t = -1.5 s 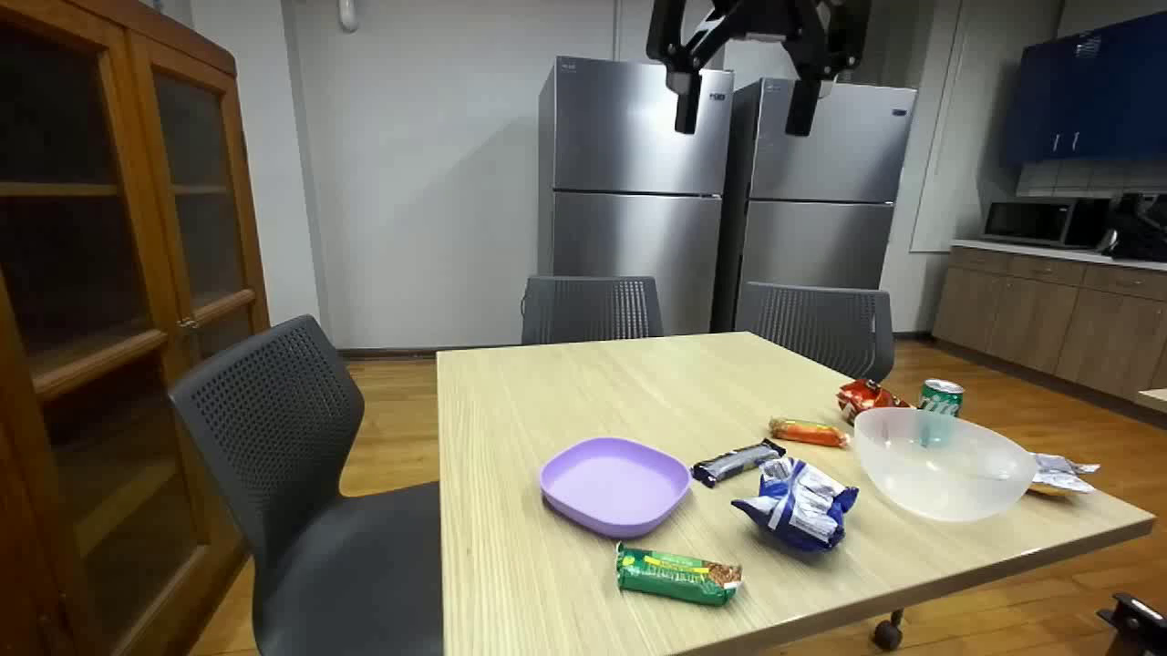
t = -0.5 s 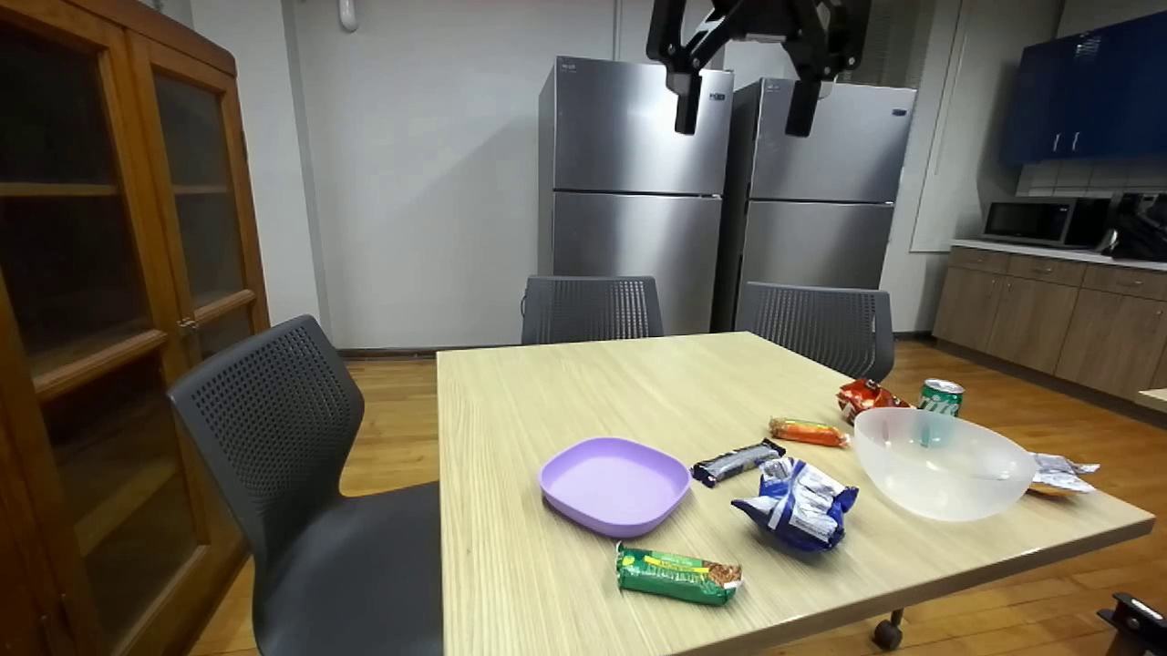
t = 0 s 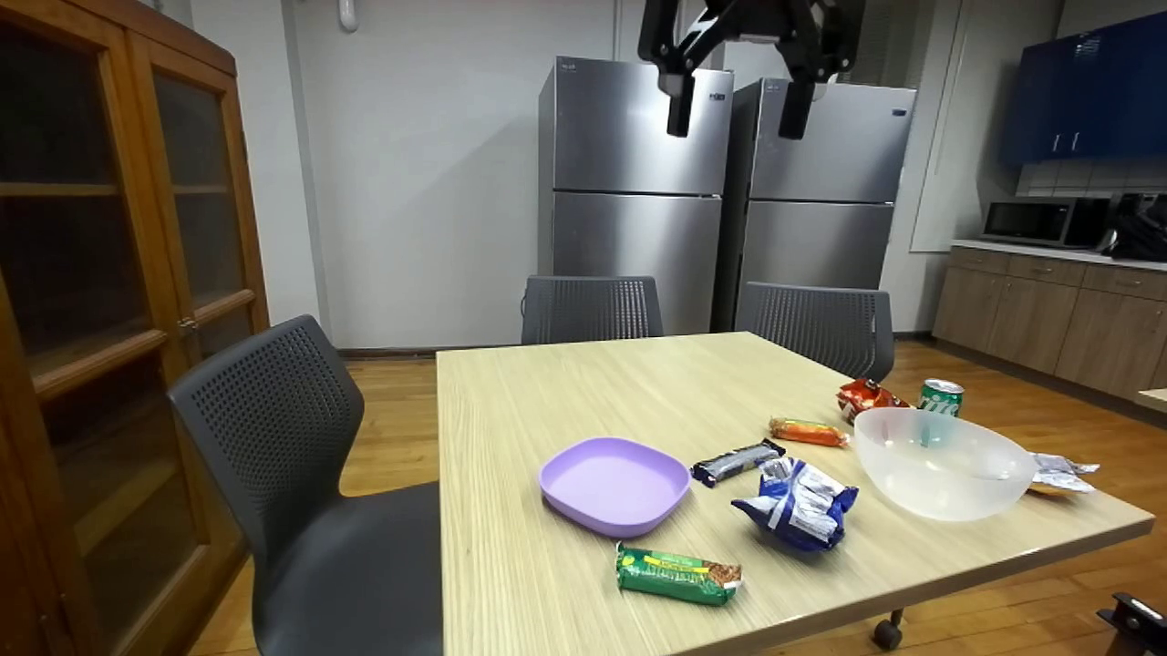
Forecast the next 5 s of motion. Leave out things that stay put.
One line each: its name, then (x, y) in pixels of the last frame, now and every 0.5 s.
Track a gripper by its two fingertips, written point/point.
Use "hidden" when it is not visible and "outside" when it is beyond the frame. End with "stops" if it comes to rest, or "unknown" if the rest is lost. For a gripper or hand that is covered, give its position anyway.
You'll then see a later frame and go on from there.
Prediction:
gripper: (781, 135)/(681, 134) (716, 204)/(615, 209) (680, 277)/(588, 291) (680, 346)/(605, 376) (688, 401)/(625, 444) (704, 447)/(649, 499) (724, 476)/(676, 535) (726, 480)/(679, 539) (725, 480)/(679, 539) (723, 485)/(675, 545) (702, 514)/(659, 572)

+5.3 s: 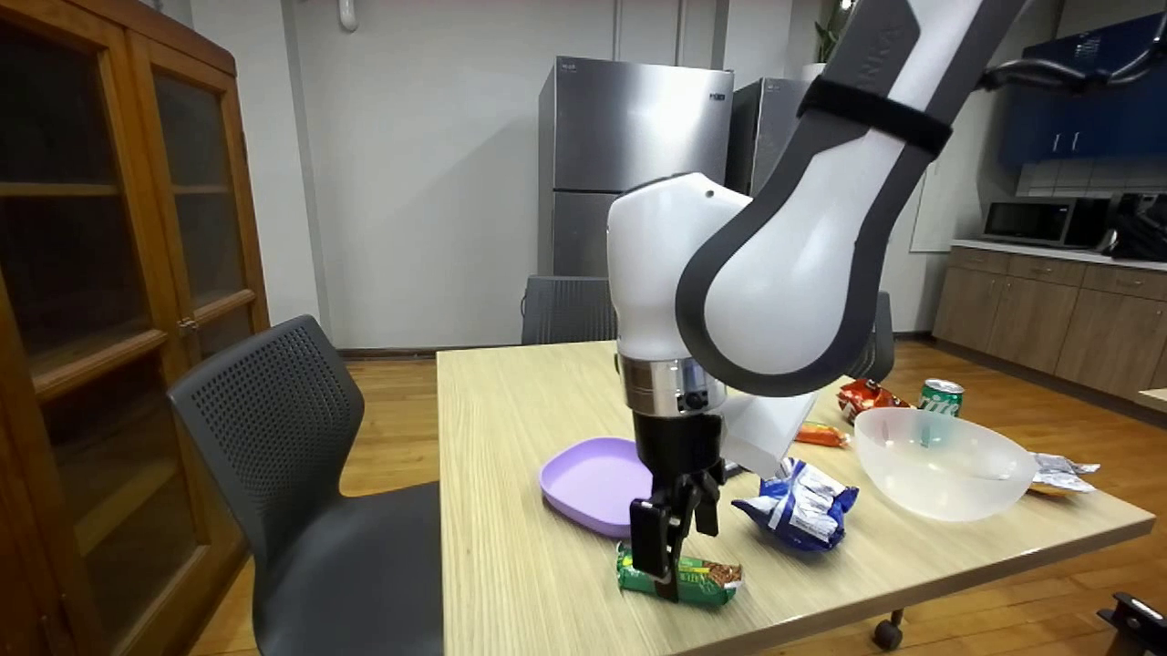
gripper: (701, 532)/(671, 593) (687, 550)/(667, 613) (676, 565)/(665, 605) (671, 584)/(670, 587) (672, 593)/(672, 595) (681, 561)/(679, 577) (695, 510)/(690, 563) (700, 505)/(694, 571) (698, 534)/(693, 603) (681, 549)/(670, 616) (672, 569)/(666, 608)

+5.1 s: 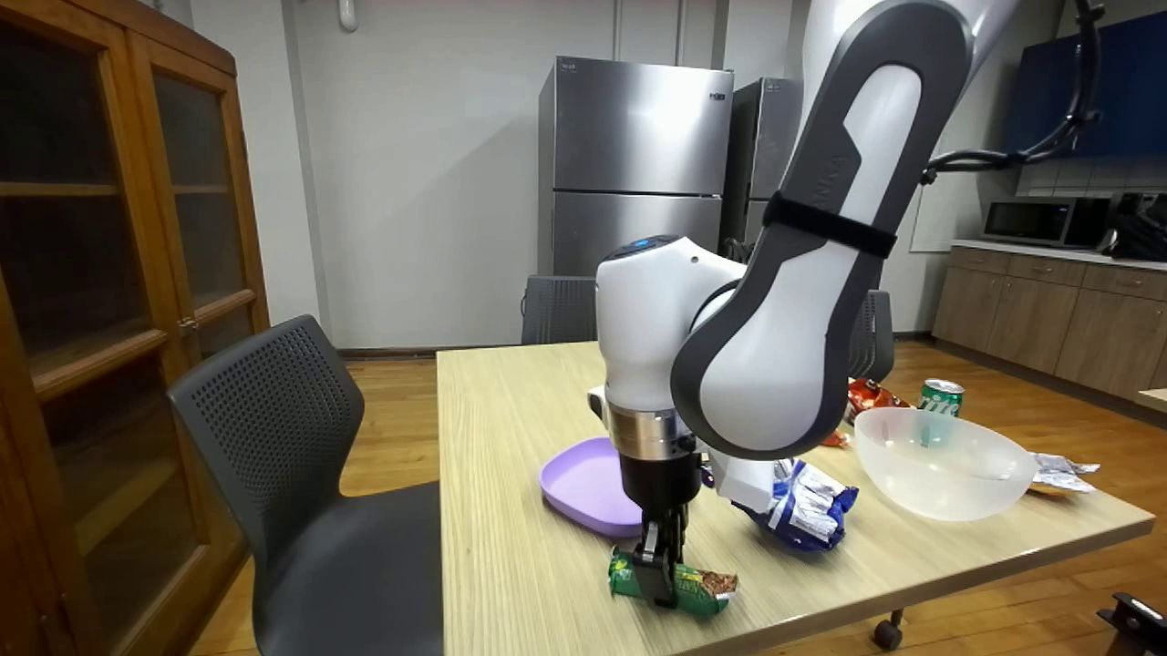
green granola bar: (671, 585) (668, 551) (666, 518) (647, 499) (628, 481) (615, 479) (608, 489) (601, 498) stops
gripper: (671, 573)/(665, 603) (670, 548)/(665, 575) (664, 510)/(657, 535) (656, 483)/(647, 505) (636, 463)/(623, 481) (612, 480)/(596, 497) (606, 478)/(587, 497) (626, 454)/(590, 490) (694, 430)/(656, 465) (727, 427)/(688, 462) (727, 428)/(688, 463)

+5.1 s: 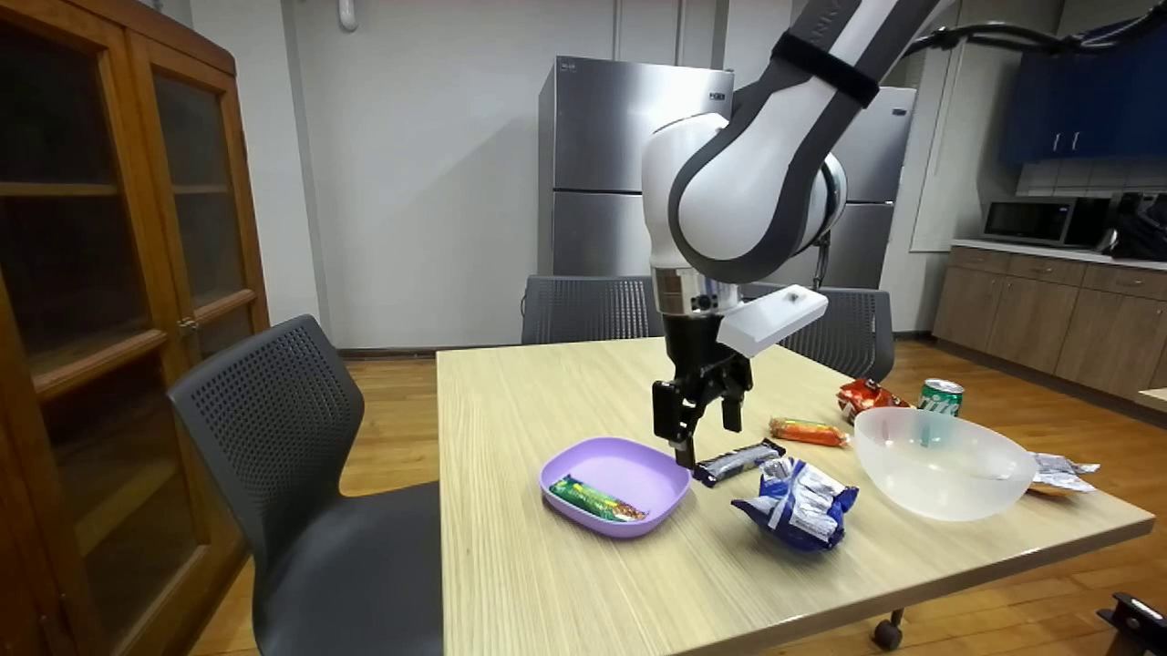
blue and white snack bag: (797, 505) (797, 505) (797, 505) (797, 505) (797, 505) (797, 505) (793, 504) (780, 500) (786, 463) (834, 427) (868, 421)
gripper: (728, 429)/(689, 464) (758, 439)/(713, 469) (799, 456)/(738, 477) (828, 486)/(754, 496) (835, 495)/(759, 496) (824, 485)/(753, 483) (801, 493)/(773, 492) (778, 486)/(778, 486) (786, 452)/(785, 452) (833, 417)/(833, 417) (887, 393)/(886, 393)

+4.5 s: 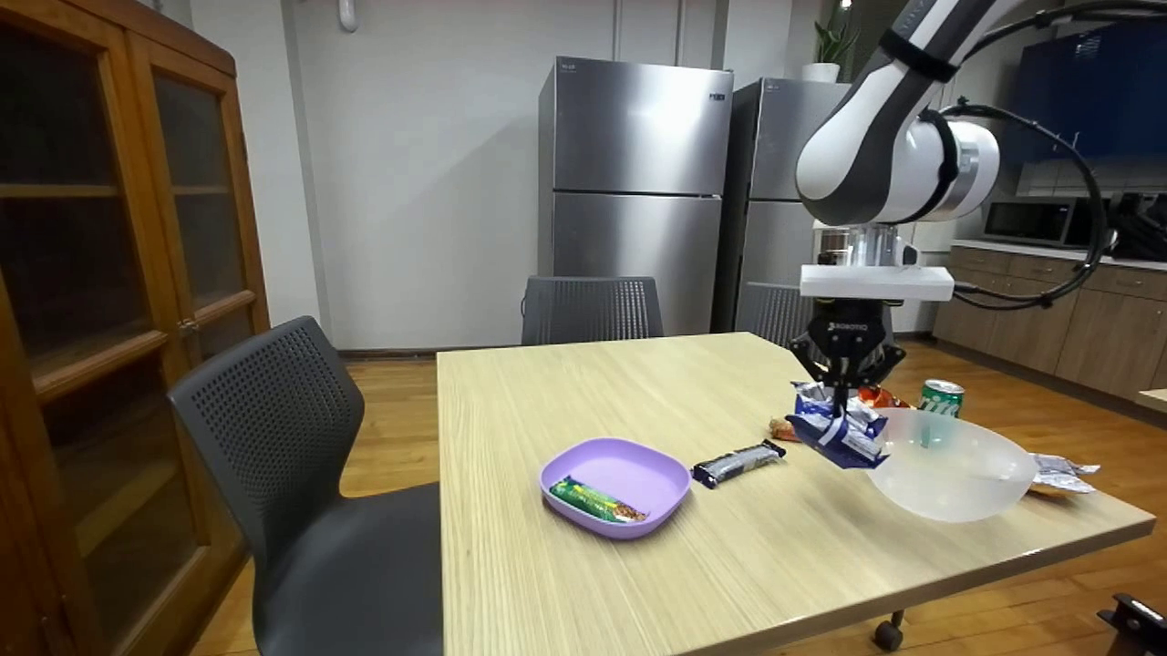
blue and white snack bag: (837, 425) (870, 421) (904, 417) (920, 433) (915, 454) stops
gripper: (838, 415)/(837, 415) (889, 392)/(888, 392) (913, 396)/(912, 396) (923, 418)/(922, 418) (943, 419)/(907, 416) (961, 405)/(885, 401) (997, 388)/(917, 385) (1057, 389)/(977, 395) (1069, 396)/(994, 405) stops

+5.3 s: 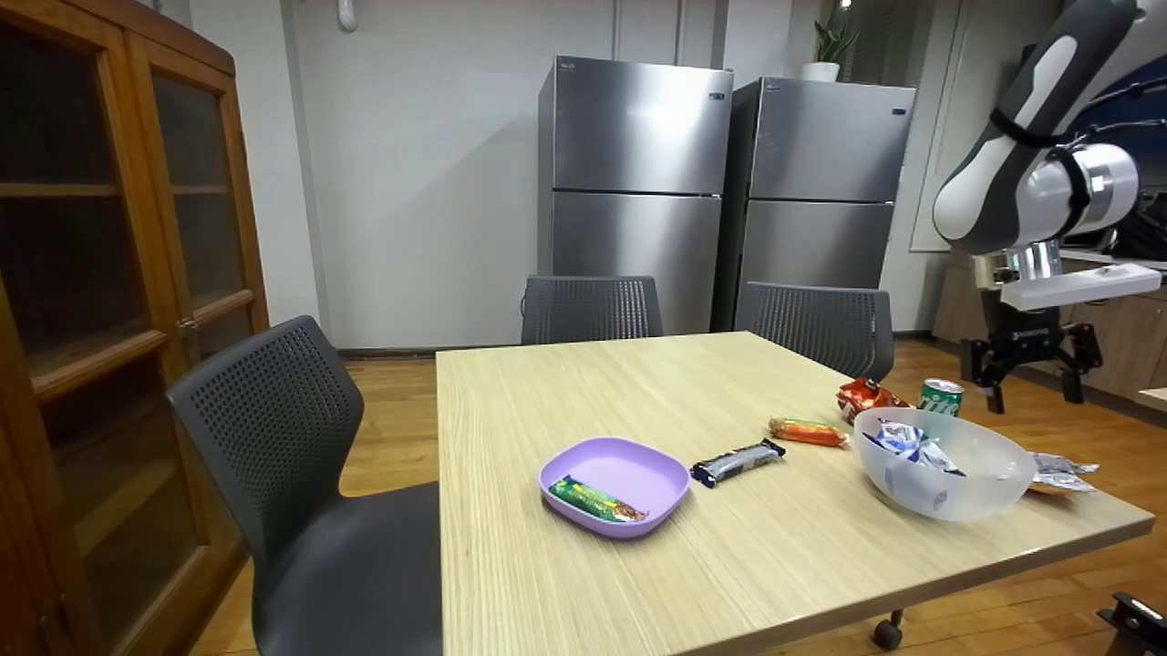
silver and yellow snack bag: (1048, 474) (1048, 474) (1048, 474) (1048, 474) (1048, 474) (1048, 474) (1047, 474) (1053, 443) (1062, 400) (1055, 376) (1016, 390)
gripper: (1071, 402)/(1003, 413) (1072, 403)/(1022, 417) (1056, 423)/(1017, 439) (1051, 441)/(1015, 458) (1067, 447)/(1032, 464) (1067, 457)/(1041, 470) (1059, 467)/(1053, 470) (1061, 453)/(1061, 453) (1082, 398)/(1082, 398) (1086, 370)/(1085, 370) (1039, 383)/(1039, 383)

